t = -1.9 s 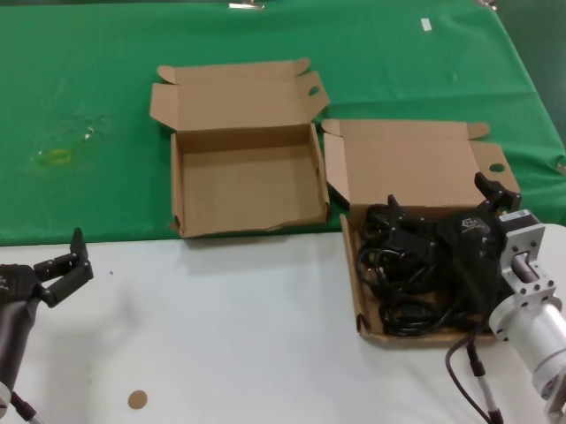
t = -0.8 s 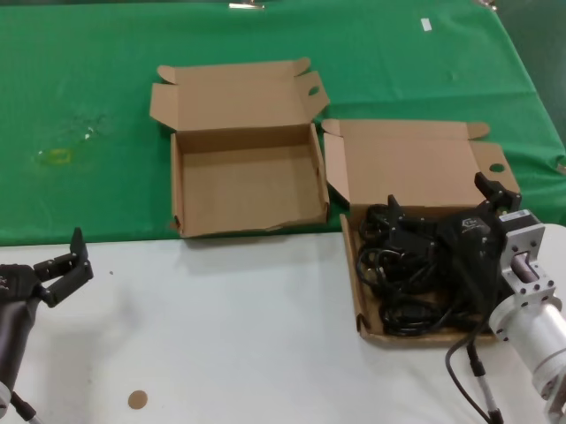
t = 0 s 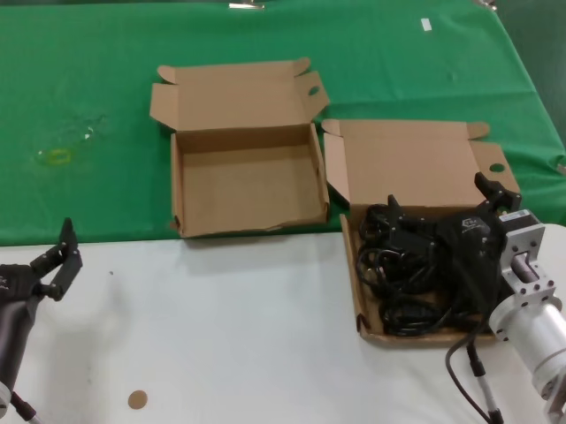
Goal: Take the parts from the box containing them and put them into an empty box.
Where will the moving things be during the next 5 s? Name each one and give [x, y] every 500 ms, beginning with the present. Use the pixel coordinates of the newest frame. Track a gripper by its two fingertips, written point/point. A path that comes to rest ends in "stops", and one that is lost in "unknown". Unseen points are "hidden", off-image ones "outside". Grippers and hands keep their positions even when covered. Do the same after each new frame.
bundled black power cord: [419, 268] [419, 268] [419, 268] [419, 268] [422, 269] [434, 278] [433, 277] [433, 277] [433, 277] [431, 276] [418, 245]
robot's left gripper: outside/[71, 225] [14, 223]/[52, 220] [26, 220]/[42, 219] [31, 219]/[37, 219] stops
robot's right gripper: [395, 201]/[478, 180] [399, 202]/[482, 180] [406, 202]/[487, 168] [397, 222]/[458, 159] [426, 255]/[451, 172] [462, 287]/[455, 200] [473, 295]/[456, 206] [473, 305]/[452, 219] [457, 297]/[439, 228] [447, 293]/[434, 245] [446, 283]/[441, 264]

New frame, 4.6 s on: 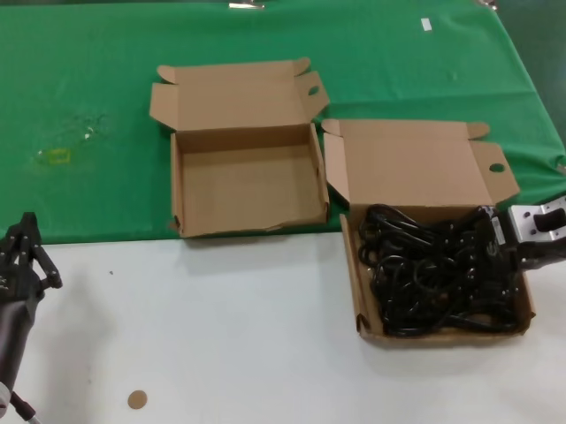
bundled black power cord: [431, 276] [415, 238] [399, 200] [349, 166] [277, 159] [242, 160] [243, 163] [238, 181] stops
robot's left gripper: [31, 219]/[37, 219] [31, 219]/[37, 219] [31, 219]/[37, 219] [31, 219]/[37, 219] [31, 219]/[37, 219] [31, 219]/[37, 219] [31, 219]/[37, 219] [31, 219]/[37, 219] [29, 220]/[39, 219] [20, 221]/[48, 220] outside/[66, 223]
robot's right gripper: [445, 290]/[435, 250] [446, 279]/[442, 265] [432, 224]/[429, 210] [358, 168]/[356, 155] [284, 163]/[282, 151] [254, 165]/[253, 153] [257, 162]/[256, 148] [257, 161]/[255, 135] [257, 172]/[254, 118] [244, 188]/[258, 117] [251, 194]/[288, 126]

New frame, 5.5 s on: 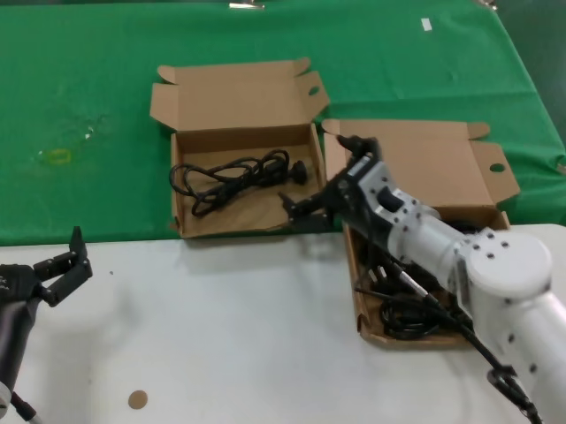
robot's right gripper: [284, 195]/[340, 141] [338, 198]/[410, 161] [395, 202]/[477, 180] stops

